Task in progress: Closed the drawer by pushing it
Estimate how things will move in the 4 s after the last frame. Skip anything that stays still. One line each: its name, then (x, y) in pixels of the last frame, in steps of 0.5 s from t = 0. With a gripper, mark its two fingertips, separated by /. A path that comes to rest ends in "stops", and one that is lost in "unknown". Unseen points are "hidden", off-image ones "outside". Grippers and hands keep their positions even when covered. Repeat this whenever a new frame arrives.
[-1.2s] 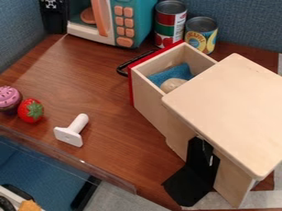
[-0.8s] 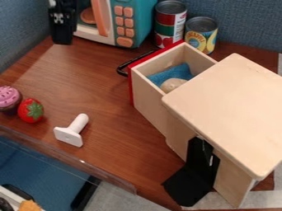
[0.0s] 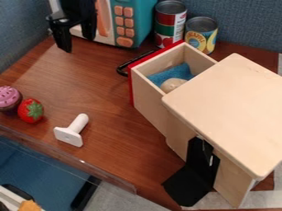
wooden drawer with red front and black handle: (171, 87) (171, 87) (172, 88) (175, 92) (185, 100) (198, 112) (205, 119) stops
black robot gripper: (69, 52)/(91, 40) (76, 59)/(98, 49) (85, 69)/(108, 61) (98, 83)/(122, 75) (105, 98)/(130, 92) (115, 101)/(144, 96) (103, 81)/(130, 75) (52, 35)/(69, 28) (10, 31)/(24, 23)

